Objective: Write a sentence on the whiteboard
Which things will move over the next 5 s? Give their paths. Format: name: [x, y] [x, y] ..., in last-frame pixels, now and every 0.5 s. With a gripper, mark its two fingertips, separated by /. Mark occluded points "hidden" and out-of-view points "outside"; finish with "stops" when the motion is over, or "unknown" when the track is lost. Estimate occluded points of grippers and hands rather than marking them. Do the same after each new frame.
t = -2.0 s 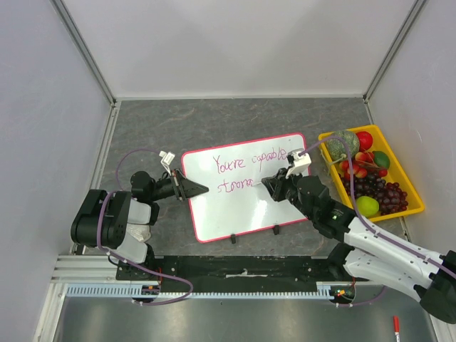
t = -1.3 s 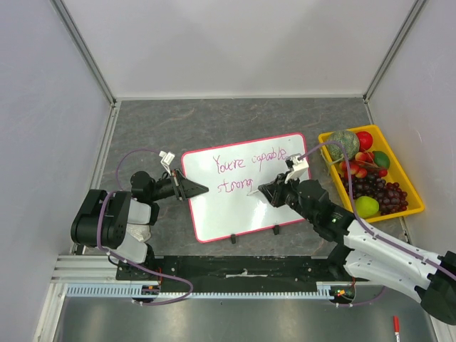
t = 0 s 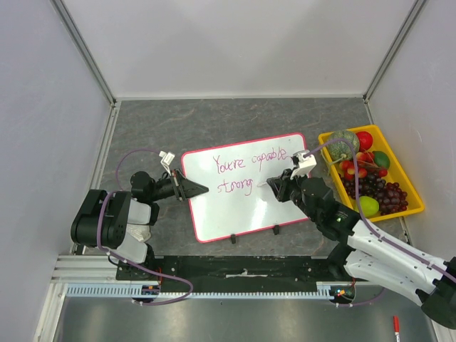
white marker with magenta cap: [276, 179] [280, 180] [284, 186] [281, 216] [282, 236] stops
robot's left gripper: [208, 189]/[208, 189] [208, 189]/[208, 189] [208, 189]/[208, 189] [208, 189]/[208, 189] [208, 189]/[208, 189] [207, 190]/[208, 191] [200, 186]/[206, 189] [188, 181]/[199, 184] [185, 180]/[198, 181] [181, 171]/[195, 168] [171, 162]/[188, 158]
robot's right gripper: [269, 179]/[271, 178] [273, 179]/[275, 178] [279, 183]/[281, 183] [276, 214]/[278, 214] [278, 238]/[280, 239] [278, 238]/[292, 241] [277, 226]/[298, 227] [273, 216]/[294, 215] [269, 212]/[291, 210] [255, 191]/[277, 188] [249, 175]/[273, 172]

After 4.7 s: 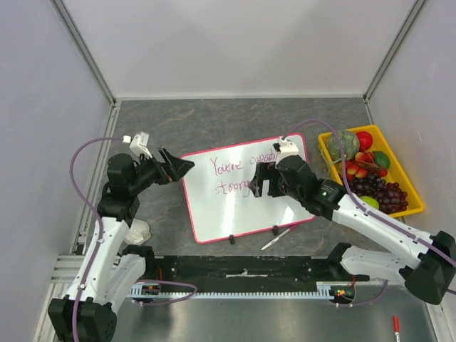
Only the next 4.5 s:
robot's left gripper: [177, 166]/[192, 163] [167, 160]/[186, 156] [156, 157]/[178, 151] [144, 160]/[167, 152] [143, 162]/[166, 154] [142, 164]/[165, 156] [142, 163]/[165, 155] [143, 164]/[166, 156] stops
robot's right gripper: [251, 184]/[274, 181] [249, 170]/[273, 168] [249, 160]/[273, 157] [248, 153]/[273, 149] [249, 147]/[274, 145] [272, 135]/[298, 134] [295, 144]/[321, 146] [309, 149]/[336, 153] [315, 158]/[343, 162] [317, 160]/[344, 164]

